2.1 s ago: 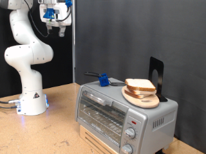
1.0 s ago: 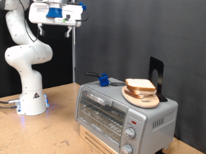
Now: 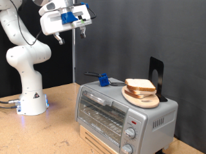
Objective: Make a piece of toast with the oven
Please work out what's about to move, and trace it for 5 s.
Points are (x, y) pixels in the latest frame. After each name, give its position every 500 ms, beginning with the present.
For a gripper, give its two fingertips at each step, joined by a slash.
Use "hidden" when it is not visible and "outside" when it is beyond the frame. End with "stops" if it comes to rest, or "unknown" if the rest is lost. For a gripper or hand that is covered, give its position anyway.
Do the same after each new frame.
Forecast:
glass toaster oven door: (101, 116) (101, 116) (101, 116) (101, 116) (101, 116) (101, 116) (98, 117) (96, 119) (92, 122) (87, 128) (84, 133)
gripper: (64, 44)/(82, 38) (64, 55)/(81, 46) (67, 58)/(83, 48) (73, 71)/(90, 60) (75, 76)/(92, 66) (74, 93)/(91, 84) (72, 101)/(90, 93) (61, 104)/(80, 97) (51, 108)/(71, 102) (42, 114)/(64, 111) (37, 125)/(60, 123)

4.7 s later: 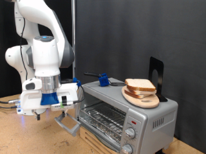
glass toaster oven door: (86, 130) (83, 135) (82, 139) (80, 143) (80, 146) stops
gripper: (40, 119)/(63, 117) (36, 128)/(59, 126) (33, 136)/(56, 133) (31, 144)/(53, 143) (41, 151)/(62, 150) (43, 144)/(65, 140) (39, 133)/(60, 128) (46, 121)/(65, 111) (44, 103)/(63, 90) (52, 93)/(69, 78) (59, 78)/(74, 69)

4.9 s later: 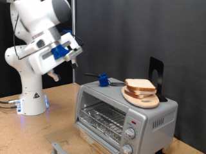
gripper: (59, 79)/(74, 69) (69, 73)/(78, 63) (87, 53)/(88, 48) (93, 51)/(94, 47) (94, 45)/(94, 40) (95, 48)/(94, 43) (96, 50)/(95, 46) (97, 60)/(97, 56) (100, 71)/(99, 66) (103, 77)/(102, 72) (105, 80)/(103, 74)

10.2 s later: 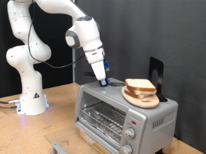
spatula with blue grip block: (106, 80) (106, 79) (107, 76) (109, 69) (104, 66) (89, 70) (82, 71) (84, 74) (89, 77) (94, 79) (97, 79)
gripper: (104, 84)/(103, 79) (104, 83)/(104, 80) (107, 79)/(106, 76) (106, 72)/(105, 69) (102, 69)/(103, 65) (84, 72)/(87, 68) (74, 75)/(79, 71) (77, 76)/(81, 72) (82, 81)/(86, 76) (89, 81)/(92, 77) (92, 82)/(95, 78)

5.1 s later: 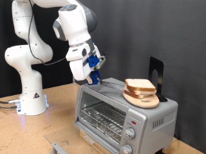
spatula with blue grip block: (98, 79) (99, 78) (99, 77) (100, 76) (105, 78) (108, 79) (112, 79) (118, 80) (123, 81) (121, 81) (116, 79)
slice of white bread: (140, 85) (140, 85) (140, 84) (141, 84) (141, 85) (141, 85) (142, 85) (143, 85) (144, 84) (142, 84) (136, 81)
gripper: (92, 82)/(95, 78) (93, 81)/(96, 77) (94, 80)/(97, 76) (95, 80)/(98, 75) (99, 81)/(102, 77) (103, 82)/(105, 79) (108, 82)/(110, 78) (114, 83)/(116, 79) (119, 84)/(120, 80) (119, 85)/(120, 81) (111, 82)/(113, 78)

